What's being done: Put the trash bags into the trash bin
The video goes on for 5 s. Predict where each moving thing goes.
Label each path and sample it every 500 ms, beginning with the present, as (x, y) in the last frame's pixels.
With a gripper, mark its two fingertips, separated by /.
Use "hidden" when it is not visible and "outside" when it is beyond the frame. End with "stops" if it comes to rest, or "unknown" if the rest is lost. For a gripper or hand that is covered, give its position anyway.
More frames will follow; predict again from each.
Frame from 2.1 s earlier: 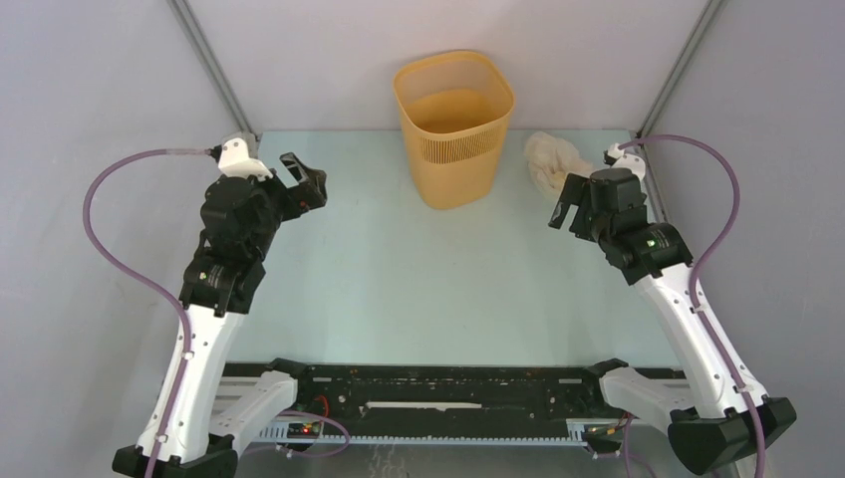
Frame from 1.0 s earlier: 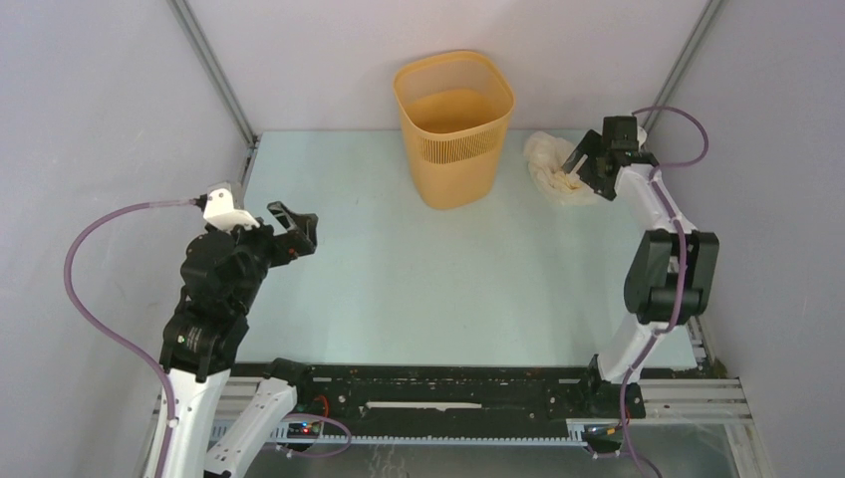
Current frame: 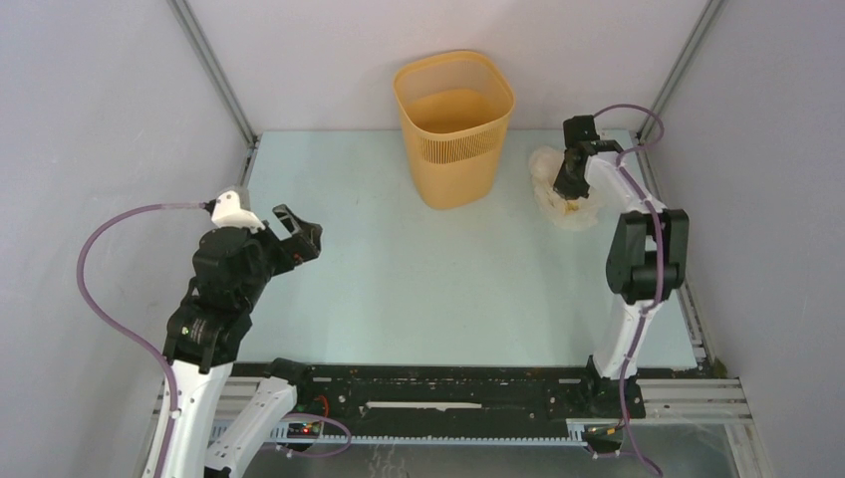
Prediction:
translucent trash bag with yellow rim: (564, 189) (526, 215) (457, 255) (458, 263) (456, 268) (458, 256) (457, 246) (446, 254) (449, 269) (445, 282) (448, 288)
robot's left gripper: (281, 239)/(318, 225) (340, 226)/(372, 225) (399, 248)/(430, 256) (425, 258)/(452, 266) (439, 274)/(448, 277) (449, 251)/(449, 251) (398, 223)/(398, 223) (411, 229)/(411, 229) (420, 244)/(420, 244) (423, 255)/(423, 255) (424, 264)/(424, 264)
robot's right gripper: (566, 197)/(566, 197) (515, 243)/(515, 243) (446, 246)/(457, 256) (476, 247)/(496, 257) (487, 266)/(510, 273) (473, 280)/(498, 284) (514, 286)/(519, 288) (517, 254)/(551, 259) (490, 243)/(517, 232) (463, 256)/(479, 236) (451, 265)/(465, 245)

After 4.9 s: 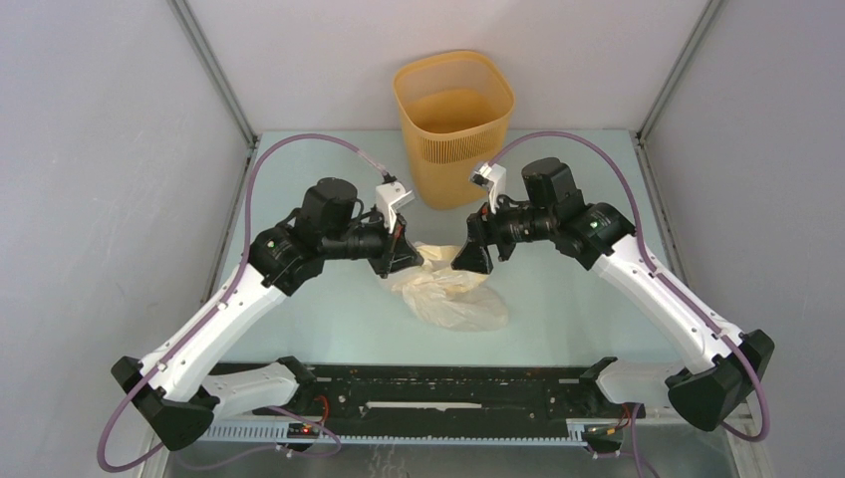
translucent trash bag with yellow rim: (448, 288) (449, 290) (453, 281) (490, 252) (492, 237) (458, 241) (448, 252) (448, 256) (450, 256) (451, 257) (474, 245)
robot's left gripper: (423, 260)/(423, 260) (425, 267)/(425, 267) (384, 210)/(415, 227) (423, 204)/(450, 217) (435, 234)/(457, 235) (428, 208)/(428, 208) (427, 201)/(427, 201) (426, 204)/(426, 204) (427, 204)/(427, 204) (428, 203)/(428, 203) (406, 222)/(418, 219)
robot's right gripper: (453, 265)/(467, 244) (447, 267)/(460, 249) (466, 239)/(466, 239) (501, 188)/(501, 188) (504, 173)/(504, 173) (511, 197)/(524, 203) (487, 244)/(520, 247) (480, 287)/(502, 286) (480, 268)/(493, 266) (485, 272)/(492, 271) (502, 255)/(502, 255)

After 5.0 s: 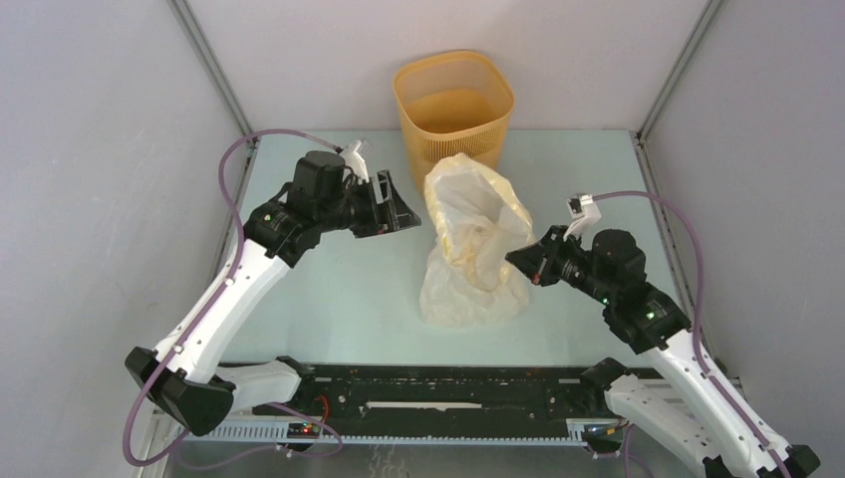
translucent trash bag with yellow rim: (475, 244) (505, 285) (495, 301) (495, 302) (494, 301) (489, 265) (491, 145) (471, 238) (449, 204) (427, 227) (443, 265)
robot's left gripper: (395, 225)/(419, 220) (420, 248)/(448, 240) (460, 244)/(484, 239) (458, 238)/(487, 235) (473, 253)/(494, 252) (440, 219)/(440, 219) (361, 134)/(361, 134) (393, 301)/(393, 301) (303, 158)/(303, 158) (337, 260)/(337, 260) (490, 220)/(490, 220)
robot's right gripper: (507, 255)/(507, 255) (506, 259)/(506, 259) (512, 274)/(512, 274) (513, 276)/(513, 276) (512, 276)/(512, 276) (525, 272)/(525, 272) (570, 184)/(570, 184) (525, 329)/(525, 329) (547, 225)/(547, 225) (509, 303)/(509, 303) (504, 287)/(504, 287)

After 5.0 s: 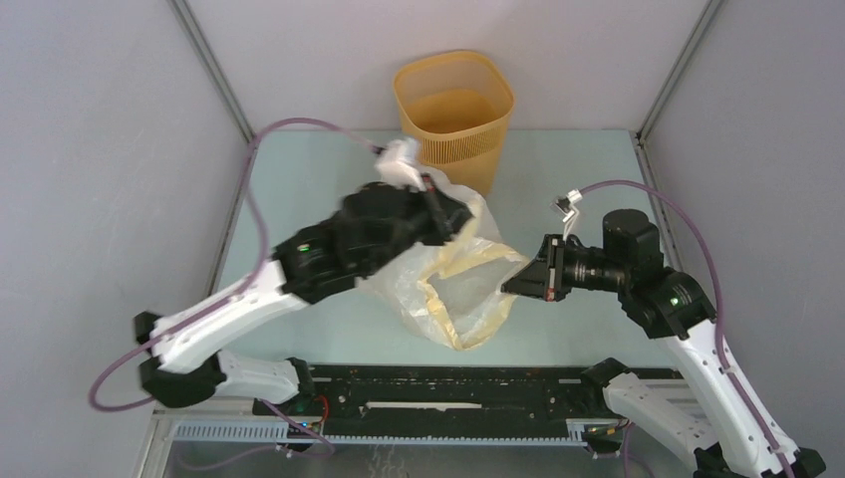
translucent trash bag with yellow rim: (442, 264) (461, 286) (469, 284) (484, 280) (517, 283) (558, 294) (591, 302) (599, 300) (589, 297) (594, 292) (664, 227)
orange plastic trash bin: (453, 129) (453, 129) (453, 129) (453, 129) (453, 129) (453, 129) (455, 131) (473, 152) (462, 190) (467, 230) (470, 231)
robot's left gripper: (473, 209)/(473, 209) (532, 233)/(532, 233) (538, 228)/(538, 228) (560, 221)/(560, 221) (437, 176)/(469, 170) (400, 140)/(429, 124) (408, 131)/(424, 123) (415, 130)/(415, 130) (400, 166)/(400, 166) (398, 206)/(398, 206) (403, 211)/(431, 205)
robot's right gripper: (503, 287)/(503, 287) (508, 270)/(519, 266) (511, 254)/(535, 249) (514, 241)/(527, 239) (564, 254)/(564, 254) (608, 259)/(608, 259) (638, 268)/(638, 268) (645, 265)/(645, 265) (632, 261)/(632, 261) (632, 251)/(632, 251) (722, 169)/(722, 169)

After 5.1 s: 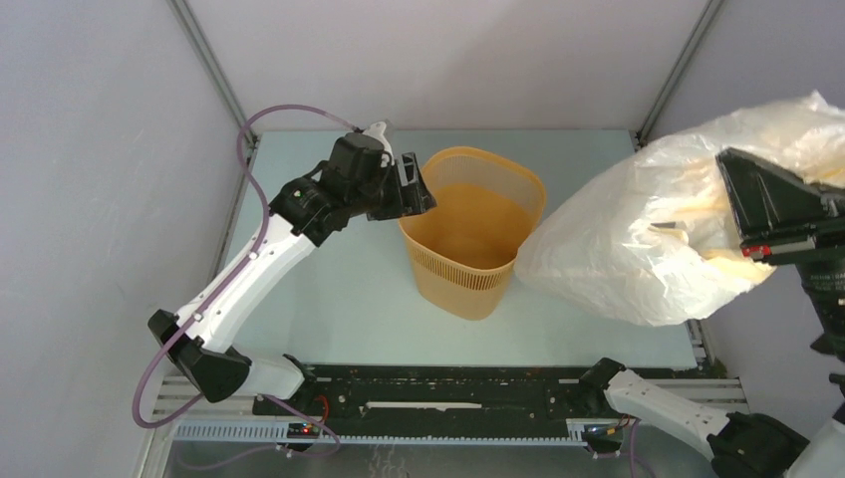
translucent trash bag with yellow rim: (673, 218) (556, 149) (518, 91) (507, 125) (510, 171) (530, 192) (532, 193) (530, 192) (512, 192) (506, 189) (481, 185)
robot's left gripper: (404, 207)/(434, 202) (347, 185)/(380, 179) (345, 183)/(379, 176) (315, 163)/(353, 156) (305, 151)/(348, 145) (286, 158)/(321, 155) (344, 200)/(371, 207) (438, 181)/(438, 181) (461, 214)/(467, 215) (401, 181)/(430, 186) (357, 194)/(391, 193)
robot's right gripper: (717, 141)/(717, 141) (559, 36)/(559, 36) (726, 16)/(726, 16) (621, 107)/(621, 107) (648, 125)/(648, 125) (643, 138)/(643, 138) (641, 136)/(641, 136) (590, 142)/(590, 142) (531, 145)/(531, 145) (524, 139)/(524, 139) (427, 123)/(427, 123)

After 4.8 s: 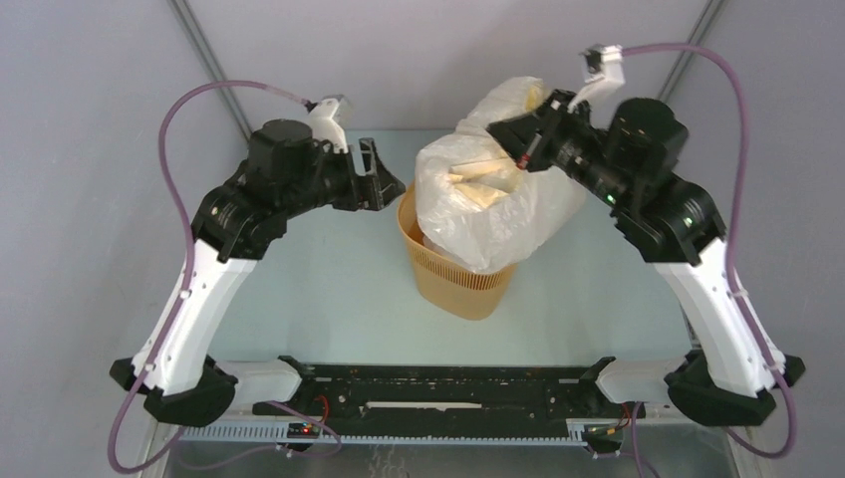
translucent trash bag with yellow rim: (496, 182) (463, 188) (476, 186) (484, 192) (481, 203) (469, 215) (466, 225) (466, 218) (468, 211) (468, 211) (461, 210)
robot's left gripper: (373, 185)/(404, 186) (357, 200)/(390, 198) (388, 192)/(415, 194) (455, 209)/(485, 228) (413, 208)/(448, 227) (385, 217)/(418, 238) (374, 221)/(407, 234) (373, 219)/(407, 230) (386, 192)/(415, 193) (403, 199)/(435, 202) (416, 217)/(416, 217)
robot's right gripper: (490, 127)/(490, 127) (416, 135)/(416, 135) (492, 157)/(492, 157) (460, 130)/(460, 130) (464, 183)/(464, 183) (449, 223)/(449, 223) (452, 250)/(452, 250) (442, 217)/(442, 217) (457, 199)/(465, 202) (484, 200)/(506, 208) (465, 227)/(484, 232)

